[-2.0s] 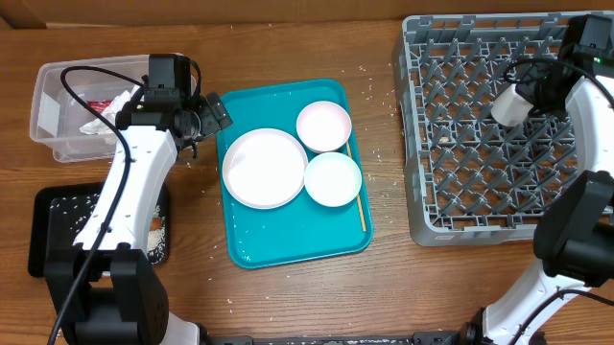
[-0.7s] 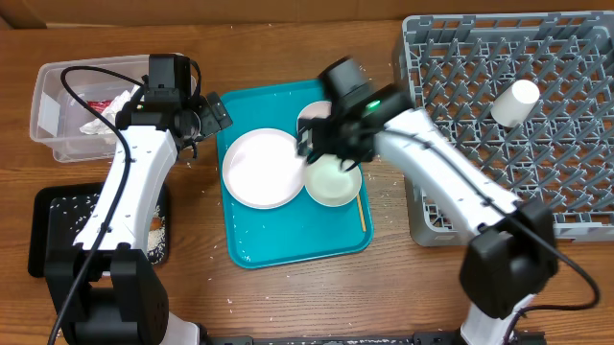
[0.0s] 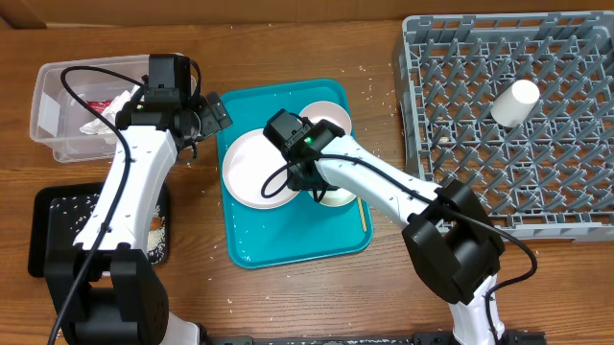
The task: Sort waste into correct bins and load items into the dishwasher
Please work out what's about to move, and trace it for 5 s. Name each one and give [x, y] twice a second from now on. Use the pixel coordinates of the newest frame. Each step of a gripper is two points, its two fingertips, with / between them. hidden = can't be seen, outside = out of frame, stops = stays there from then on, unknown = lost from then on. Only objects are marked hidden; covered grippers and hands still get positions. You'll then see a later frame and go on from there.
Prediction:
white bowl: [333, 179] [333, 179] [337, 185] [406, 144] [498, 98] [515, 125] [525, 132] [535, 148] [535, 160] [535, 167] [535, 167]
robot's right gripper: [307, 180]/[326, 180] [302, 187]/[312, 186] [314, 192]/[314, 192] [350, 141]/[350, 141] [491, 70]/[491, 70] [527, 111]/[527, 111] [544, 122]/[544, 122] [570, 147]/[570, 149] [585, 139]/[591, 154] [390, 96]/[431, 106] [307, 147]/[343, 139]

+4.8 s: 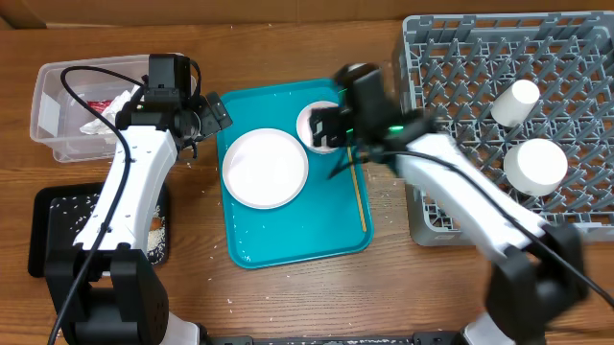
pink bowl: [323, 127] [323, 127] [324, 127] [331, 133] [346, 100] [402, 34] [518, 22] [566, 58] [561, 74] [563, 74] [564, 80]
robot's right gripper: [313, 125]/[354, 119] [311, 151]/[343, 140] [314, 160]/[340, 144] [318, 165]/[329, 156] [324, 143]/[324, 143] [418, 20]/[418, 20] [521, 4]/[521, 4] [592, 48]/[592, 48] [575, 55]/[575, 55] [573, 53]/[573, 53] [583, 66]/[583, 67]

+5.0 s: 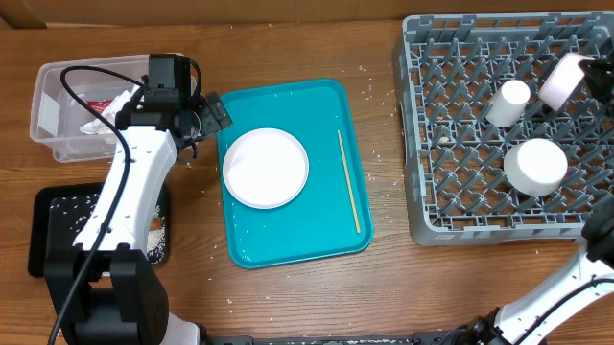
pink bowl: [564, 80] [576, 94] [574, 115] stops
wooden chopstick: [349, 182] [349, 182] [349, 182] [349, 182] [349, 182] [349, 182] [348, 183] [350, 181] [407, 117] [439, 78] [432, 84]
robot's right gripper: [583, 66]/[583, 67] [607, 92]/[606, 95] outside [548, 47]/[565, 72] [351, 103]/[401, 103] [332, 155]/[356, 150] [334, 175]/[355, 170] [345, 179]/[346, 178] [393, 100]/[393, 100] [460, 50]/[460, 50] [430, 73]/[450, 74]

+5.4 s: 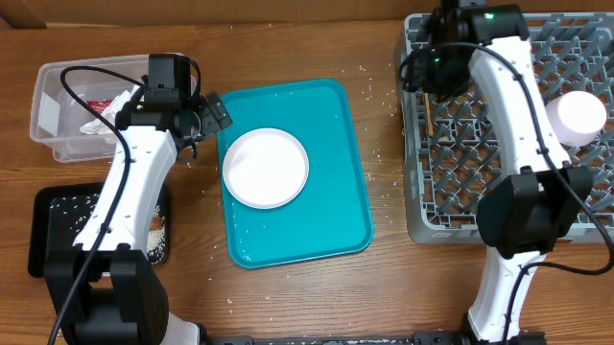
pale pink plate: [265, 168] [265, 168] [265, 168] [265, 168] [266, 168] [300, 138] [385, 60] [460, 26] [481, 39] [473, 55] [467, 67]
robot's right gripper: [404, 89]/[427, 91] [310, 119]/[353, 113] [296, 161]/[337, 160] [295, 172]/[313, 170] [300, 174]/[315, 173] [312, 172]/[312, 172] [414, 67]/[415, 67] [539, 30]/[540, 30] [529, 54]/[529, 54] [526, 55]/[526, 55] [491, 55]/[506, 55]

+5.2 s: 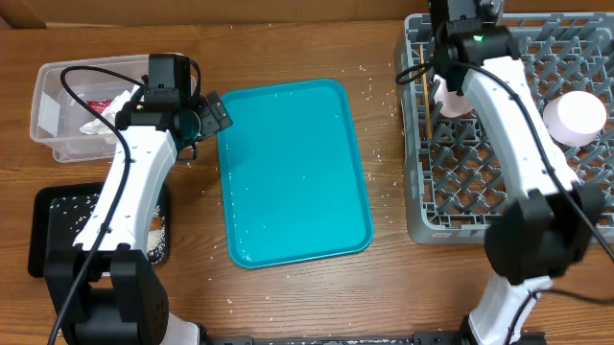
robot's left gripper: [177, 138]/[218, 115] [177, 138]/[218, 115] [177, 138]/[218, 115] [177, 138]/[218, 115] [177, 138]/[218, 115] [177, 138]/[218, 115] [177, 138]/[218, 115] [177, 138]/[218, 115] [177, 138]/[218, 115] [177, 138]/[218, 115] [175, 170]/[219, 150]
robot's right gripper: [458, 58]/[511, 62] [461, 96]/[524, 112] [499, 179]/[563, 206] [504, 235]/[556, 271] [505, 230]/[558, 266] [486, 199]/[529, 221] [461, 187]/[503, 189] [451, 189]/[501, 183] [445, 195]/[496, 190] stops

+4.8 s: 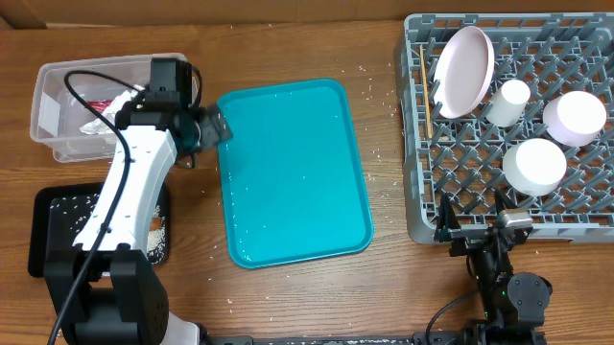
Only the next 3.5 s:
robot's left gripper: [176, 156]/[218, 135] [189, 142]/[236, 129] [169, 191]/[218, 185] [171, 205]/[219, 201] [167, 203]/[219, 202] stops

